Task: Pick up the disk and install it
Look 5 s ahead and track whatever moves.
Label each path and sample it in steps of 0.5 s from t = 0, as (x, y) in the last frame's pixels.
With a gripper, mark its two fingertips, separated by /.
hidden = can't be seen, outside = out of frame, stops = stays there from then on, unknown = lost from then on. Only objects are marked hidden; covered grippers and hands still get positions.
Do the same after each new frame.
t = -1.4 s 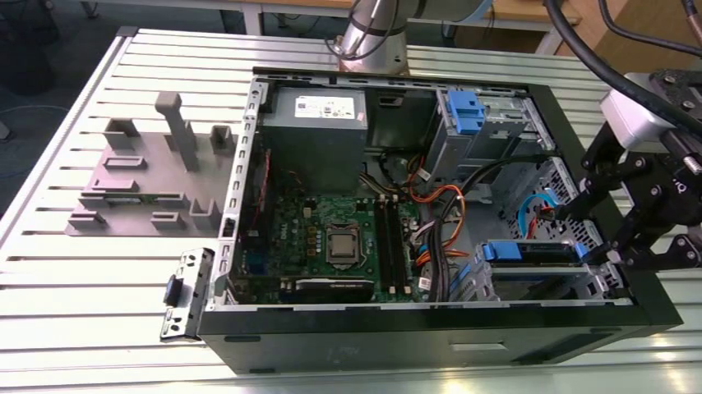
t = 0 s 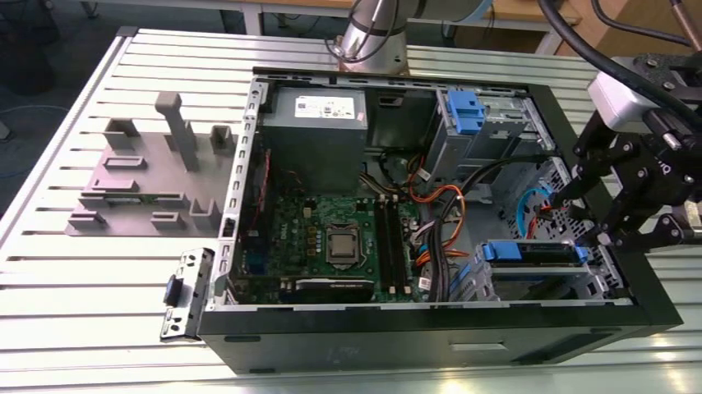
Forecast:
gripper: (568, 198)/(585, 241) (565, 193)/(582, 235) (563, 188)/(579, 230) (561, 185)/(577, 225) (558, 180)/(574, 221) (556, 176)/(571, 215) (553, 171)/(568, 210) (553, 169)/(568, 208) (556, 170)/(571, 208) (561, 172)/(577, 210) (566, 179)/(582, 217)

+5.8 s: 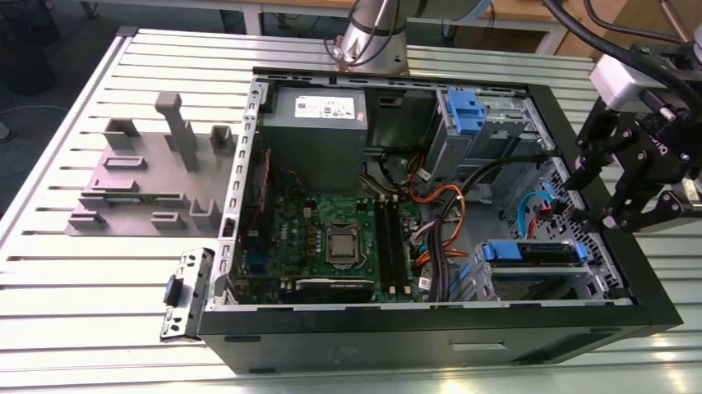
gripper: (572, 188)/(590, 226) (571, 191)/(589, 229) (570, 194)/(588, 233) (568, 198)/(586, 236) (567, 198)/(585, 237) (567, 199)/(585, 237) (568, 204)/(581, 232) (571, 213)/(576, 225) stops

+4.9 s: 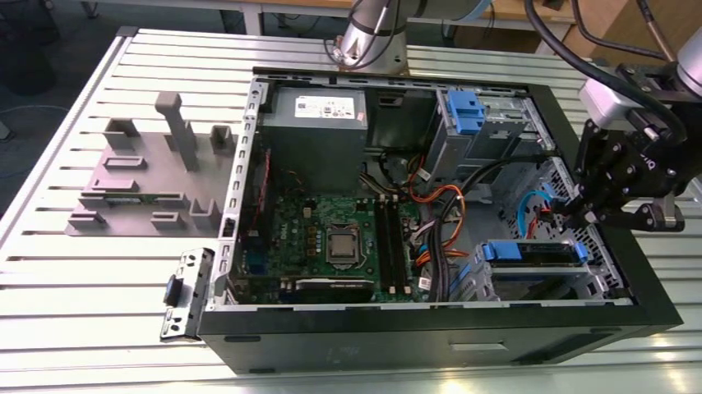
gripper: (571, 216)/(574, 222) (563, 216)/(566, 223) (562, 222)/(565, 228) (564, 229)/(568, 236) (565, 234)/(568, 241) (563, 234)/(566, 242) (561, 235)/(564, 242) (559, 236)/(562, 243) stops

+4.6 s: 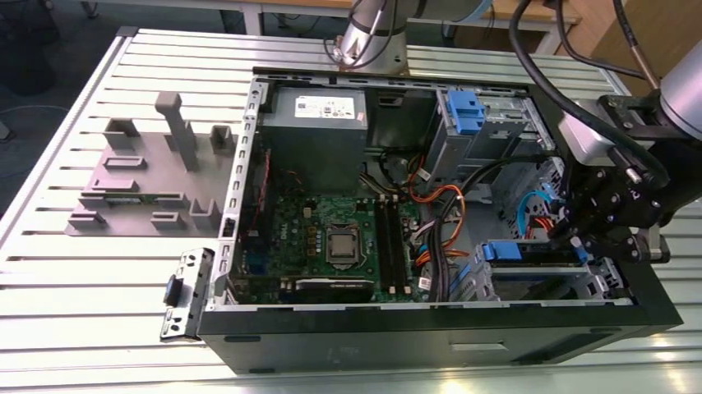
gripper: (557, 238)/(560, 245) (556, 239)/(559, 246) (555, 239)/(558, 246) (554, 240)/(557, 248) (554, 241)/(557, 248) (553, 240)/(556, 248) (551, 235)/(559, 254) (556, 231)/(564, 249) (559, 228)/(567, 247) (562, 231)/(566, 241) (568, 232)/(568, 233)

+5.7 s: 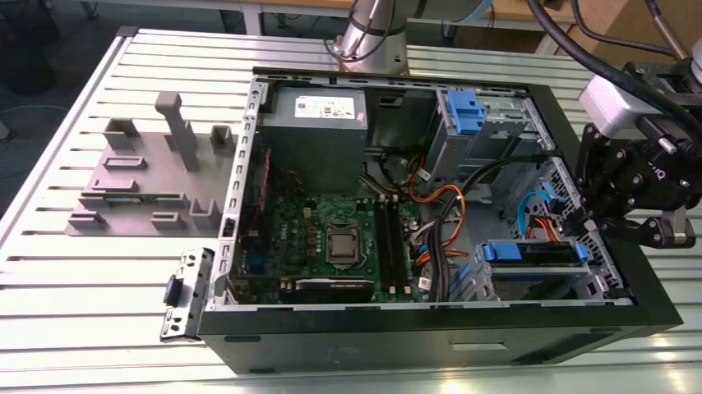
gripper: (572, 229)/(572, 229) (573, 228)/(573, 228) (573, 228)/(573, 228) (573, 228)/(573, 228) (573, 228)/(574, 228) (572, 224)/(575, 232) (568, 216)/(579, 240) (567, 211)/(582, 244) (567, 211)/(582, 244) (569, 209)/(584, 242) (571, 207)/(587, 240)

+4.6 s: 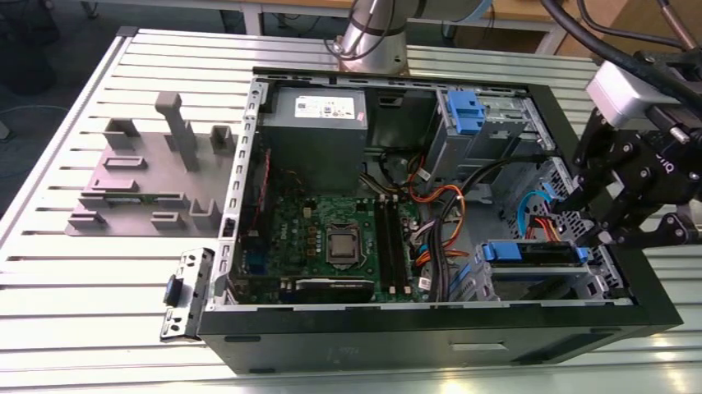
gripper: (570, 209)/(585, 241) (571, 207)/(587, 240) (572, 206)/(588, 239) (573, 205)/(589, 238) (574, 204)/(590, 237) (575, 203)/(591, 237) (576, 202)/(593, 235) (577, 201)/(594, 234) (577, 200)/(593, 233) (575, 197)/(592, 230) (572, 191)/(588, 223)

